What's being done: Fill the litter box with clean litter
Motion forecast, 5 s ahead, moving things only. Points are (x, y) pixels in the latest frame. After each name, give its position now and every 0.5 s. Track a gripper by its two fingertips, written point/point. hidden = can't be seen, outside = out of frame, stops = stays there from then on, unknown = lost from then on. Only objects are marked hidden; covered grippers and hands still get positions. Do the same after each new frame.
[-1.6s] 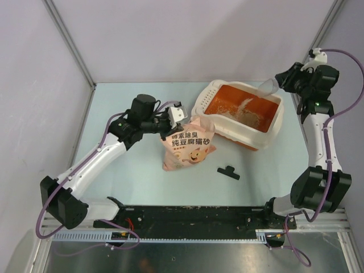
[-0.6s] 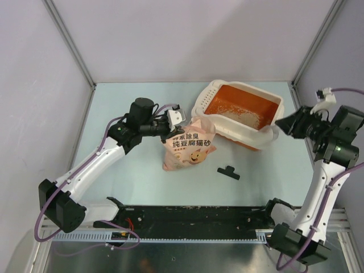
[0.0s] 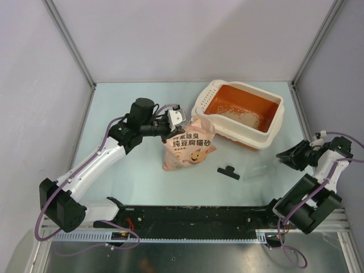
robot's right gripper: (277, 155)/(279, 159) (277, 160)/(279, 164) (278, 157)/(287, 173) (285, 132)/(299, 144) (232, 116)/(247, 112) (212, 124)/(222, 121) (212, 128)/(212, 128) (212, 130)/(212, 130) (221, 134)/(228, 123) (213, 152)/(217, 139) (222, 152)/(229, 136)

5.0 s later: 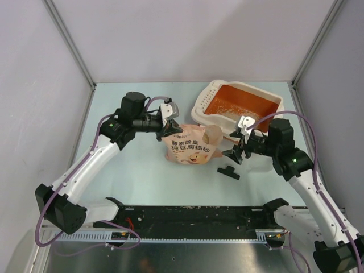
robot's left gripper: (183, 130)/(183, 130) (183, 131)/(183, 131) (183, 131)/(183, 131) (183, 130)/(183, 131) (174, 81)/(176, 87) (191, 111)/(191, 111) (206, 123)/(206, 123) (209, 125)/(209, 125) (208, 124)/(208, 125) (207, 127)/(207, 127) (207, 127)/(207, 127)
robot's right gripper: (222, 152)/(229, 136) (212, 153)/(218, 140) (207, 152)/(210, 142) (206, 145)/(207, 142) (205, 140)/(205, 140) (205, 138)/(205, 138) (207, 134)/(207, 134) (209, 133)/(210, 131) (208, 135)/(213, 126) (208, 133)/(215, 122) (209, 134)/(216, 123)

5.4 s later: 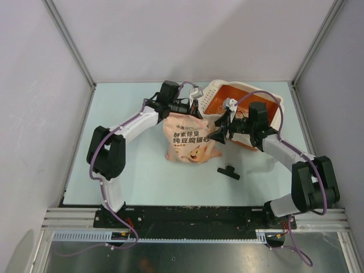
pink cat litter bag: (191, 137) (190, 137) (190, 138) (191, 140) (191, 141) (190, 144) (181, 146) stops
robot's left gripper: (208, 127)/(208, 127) (206, 126)/(206, 126) (187, 117)/(188, 119) (158, 126)/(162, 134) (169, 129)/(173, 140) (179, 140)/(180, 140) (164, 143)/(164, 143) stops
robot's right gripper: (207, 136)/(211, 125) (203, 135)/(204, 128) (202, 131)/(203, 130) (200, 133)/(200, 133) (200, 135)/(200, 135) (200, 136)/(200, 136) (191, 140)/(191, 140) (192, 140)/(192, 140) (194, 139)/(195, 141) (190, 139)/(193, 135) (191, 144)/(194, 141)

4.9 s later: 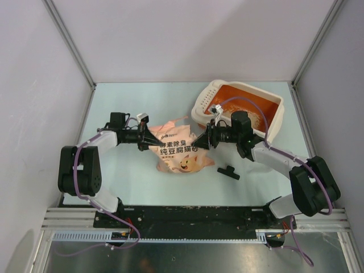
robot's left gripper: (163, 144)/(163, 144) (163, 143)/(163, 143) (163, 142)/(163, 142) (163, 141)/(163, 141) (162, 142)/(162, 142) (148, 128)/(150, 123) (159, 128)/(163, 144) (181, 143)/(179, 157) (181, 145)/(180, 153) (180, 148)/(180, 150) (179, 146)/(180, 148)
robot's right gripper: (191, 144)/(194, 141) (191, 140)/(192, 140) (191, 142)/(193, 140) (193, 141)/(193, 141) (195, 141)/(195, 141) (195, 142)/(195, 142) (195, 142)/(195, 142) (195, 142)/(195, 142) (196, 142)/(196, 142) (208, 128)/(209, 130) (189, 151)/(190, 138)

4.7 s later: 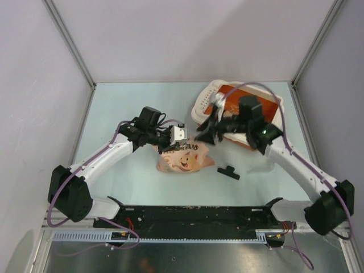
robot's left gripper: (180, 147)/(180, 149) (179, 145)/(180, 147) (179, 143)/(179, 145) (179, 143)/(179, 144) (179, 143)/(179, 144) (179, 143)/(179, 144) (178, 143)/(179, 144) (172, 143)/(173, 148) (165, 142)/(165, 142) (172, 134)/(174, 143) (186, 145)/(186, 145)
robot's right gripper: (195, 137)/(198, 129) (189, 154)/(189, 141) (189, 145)/(191, 132) (193, 147)/(194, 135) (195, 146)/(196, 133) (193, 145)/(193, 133) (193, 146)/(193, 136) (196, 143)/(196, 143) (199, 141)/(199, 141) stops

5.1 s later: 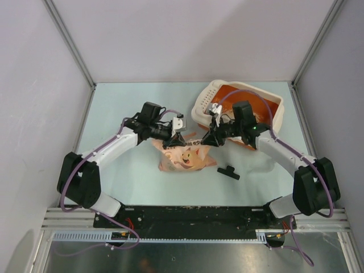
pink cat litter bag: (185, 154) (185, 154) (184, 154) (184, 153) (184, 152) (185, 152) (187, 152) (191, 152) stops
robot's left gripper: (186, 144)/(186, 144) (184, 144)/(184, 144) (178, 144)/(178, 144) (144, 142)/(145, 143) (170, 136)/(171, 147) (184, 145)/(184, 146) (184, 142)/(184, 142) (181, 142)/(181, 142) stops
robot's right gripper: (201, 142)/(202, 140) (195, 147)/(195, 136) (189, 143)/(189, 143) (191, 142)/(191, 142) (191, 143)/(191, 143) (191, 142)/(191, 142) (205, 141)/(205, 141) (224, 142)/(224, 142) (228, 156)/(228, 152) (233, 170)/(236, 165) (232, 169)/(235, 165)

